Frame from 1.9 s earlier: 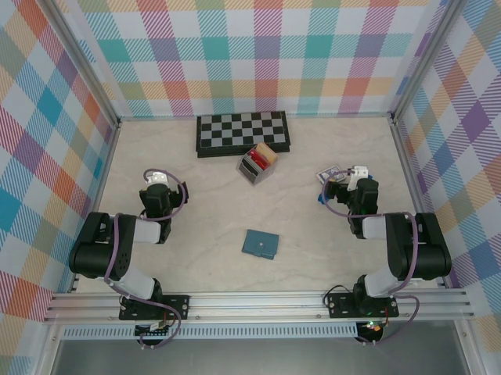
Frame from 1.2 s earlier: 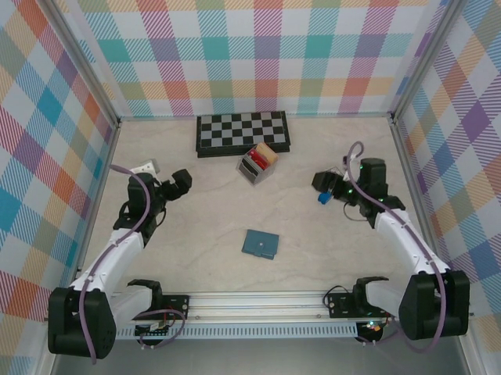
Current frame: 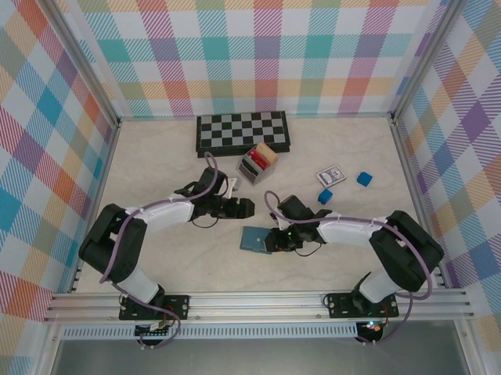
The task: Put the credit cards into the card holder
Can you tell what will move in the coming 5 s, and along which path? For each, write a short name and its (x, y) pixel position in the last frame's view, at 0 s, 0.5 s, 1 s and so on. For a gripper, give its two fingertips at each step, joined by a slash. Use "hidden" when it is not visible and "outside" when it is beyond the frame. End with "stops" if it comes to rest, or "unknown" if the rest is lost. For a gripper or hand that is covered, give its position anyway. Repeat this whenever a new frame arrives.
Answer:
teal card holder: (258, 240) (259, 230) (262, 235) (266, 237) (267, 236) (269, 235) (270, 234) (267, 234) (265, 235) (265, 238) (266, 241)
robot's left gripper: (238, 213)/(254, 212) (250, 215)/(264, 216) (249, 226)/(260, 227) (253, 236)/(262, 235) (257, 238)/(262, 237) (260, 236)/(262, 236) (260, 236)/(261, 236) (259, 235)/(259, 234) (256, 236)/(257, 236) (251, 246)/(257, 245) (232, 224)/(247, 220)
robot's right gripper: (267, 248)/(272, 248) (271, 235)/(275, 234) (278, 228)/(283, 228) (275, 237)/(279, 239) (275, 235)/(280, 237) (272, 229)/(280, 231) (266, 231)/(275, 233) (287, 236)/(290, 236) (290, 241)/(295, 241) (293, 240)/(300, 240) (290, 213)/(302, 214)

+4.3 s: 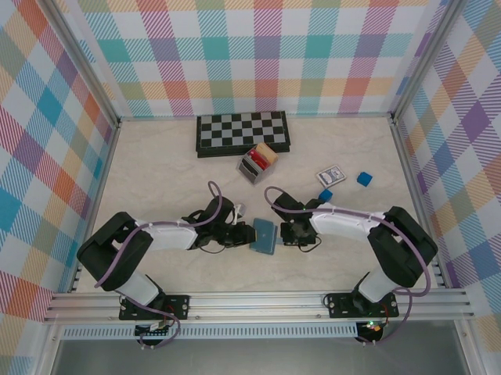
clear box of cards: (258, 163) (258, 163) (258, 163) (258, 163) (260, 167) (268, 187) (276, 202) stops
orange credit card: (267, 153) (267, 153) (267, 153) (267, 153) (270, 158) (280, 180) (287, 194) stops
robot's left gripper: (253, 240)/(257, 239) (240, 239)/(252, 236) (228, 196)/(244, 188) (229, 170)/(243, 157) (239, 166)/(250, 155) (248, 184)/(259, 175) (248, 203)/(263, 195) (255, 205)/(264, 199) (256, 207)/(264, 201) stops
robot's right gripper: (290, 241)/(296, 241) (291, 228)/(302, 228) (285, 181)/(301, 185) (267, 142)/(284, 148) (259, 151)/(274, 157) (269, 175)/(283, 182) (287, 187)/(303, 191) (285, 190)/(299, 187) (285, 195)/(299, 190) (288, 193)/(300, 188) (290, 190)/(300, 185)

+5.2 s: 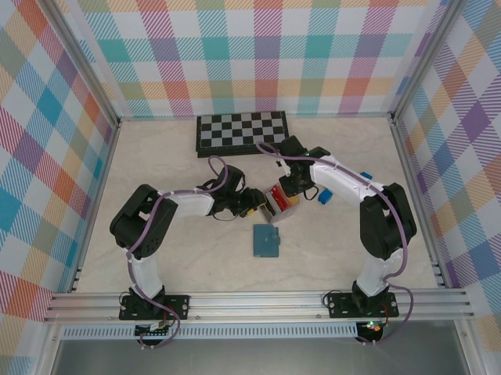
orange credit card: (290, 195) (290, 194) (289, 186) (284, 173) (280, 166) (283, 167) (283, 182) (275, 227) (276, 236) (278, 235) (279, 234)
robot's left gripper: (256, 209)/(265, 203) (257, 209)/(265, 203) (253, 208)/(264, 200) (263, 181)/(273, 172) (277, 165)/(277, 165) (281, 165)/(281, 165) (271, 178)/(277, 172) (233, 215)/(246, 208) (239, 226)/(253, 220) (251, 233)/(260, 230) (252, 235)/(259, 233)
robot's right gripper: (290, 190)/(298, 186) (292, 188)/(294, 187) (289, 183)/(289, 183) (291, 169)/(291, 169) (289, 166)/(289, 167) (288, 164)/(291, 168) (291, 174)/(291, 174) (270, 234)/(271, 234) (282, 235)/(283, 235) (281, 236)/(282, 237) (281, 232)/(282, 232)

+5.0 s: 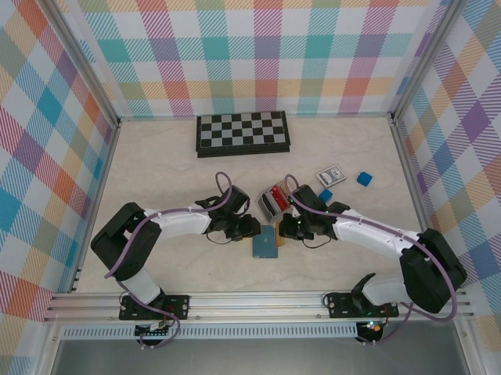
teal card holder: (265, 241) (265, 241) (264, 241) (262, 245) (256, 247) (247, 245) (247, 245) (247, 245) (250, 244) (260, 241) (267, 239)
orange credit card: (279, 234) (279, 237) (277, 234) (274, 231) (271, 229) (266, 227) (262, 228) (255, 237) (273, 244) (281, 236) (285, 233)
robot's left gripper: (252, 235)/(259, 233) (253, 236)/(259, 234) (252, 235)/(265, 230) (250, 235)/(266, 229) (250, 239)/(270, 233) (243, 234)/(265, 230) (230, 235)/(247, 233) (223, 243)/(236, 238) (237, 245)/(247, 242) (250, 247)/(260, 243) (256, 246)/(265, 243)
robot's right gripper: (281, 232)/(282, 232) (279, 237)/(280, 237) (277, 233)/(278, 233) (274, 228)/(275, 229) (271, 228)/(272, 228) (267, 225)/(268, 226) (266, 227)/(266, 227) (256, 236)/(257, 236) (276, 243)/(277, 243) (290, 236)/(291, 237) (284, 232)/(285, 232)

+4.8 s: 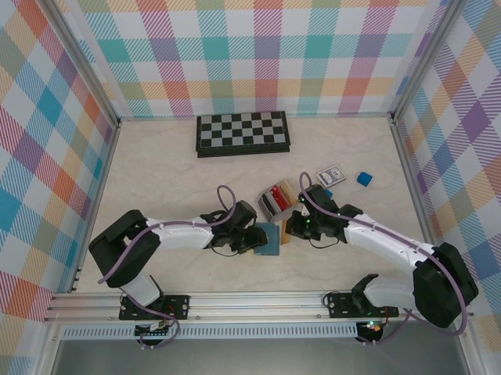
orange credit card: (286, 232) (284, 235) (282, 237) (279, 234) (278, 230) (275, 227) (273, 226) (271, 226) (268, 225) (266, 224) (277, 230)
robot's left gripper: (255, 246)/(265, 243) (257, 244)/(268, 241) (256, 243)/(266, 240) (255, 240)/(272, 237) (253, 242)/(273, 238) (249, 241)/(270, 238) (255, 240)/(270, 238) (248, 238)/(267, 237) (249, 241)/(267, 243) (254, 243)/(259, 244) (254, 241)/(255, 241)
robot's right gripper: (287, 230)/(288, 230) (285, 235)/(285, 235) (282, 235)/(283, 235) (279, 232)/(280, 232) (278, 228)/(279, 229) (274, 226)/(274, 227) (272, 225)/(272, 226) (271, 225)/(271, 226) (268, 225)/(268, 225) (267, 222)/(267, 223) (277, 224)/(278, 224)

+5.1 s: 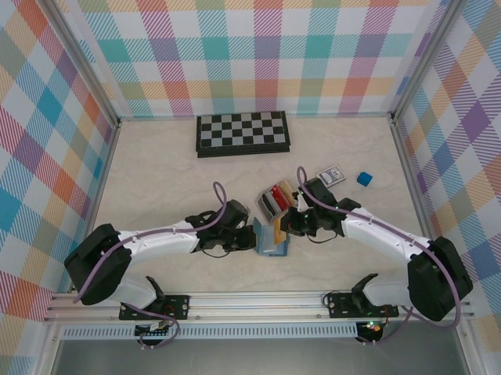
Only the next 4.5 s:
orange credit card: (280, 231) (288, 238) (289, 238) (285, 235) (283, 237) (277, 235) (267, 235) stops
robot's left gripper: (254, 242)/(254, 242) (252, 243)/(252, 243) (249, 245)/(249, 245) (248, 244)/(249, 244) (248, 245)/(248, 244) (247, 246)/(247, 246) (250, 246)/(250, 246) (241, 250)/(253, 245) (238, 245)/(251, 241) (239, 244)/(247, 243)
robot's right gripper: (281, 228)/(282, 228) (290, 237)/(290, 237) (289, 236)/(290, 236) (285, 232)/(285, 232) (283, 235)/(284, 235) (277, 235)/(277, 235) (268, 233)/(268, 233) (267, 236)/(268, 236) (266, 235)/(267, 236) (274, 235)/(275, 236)

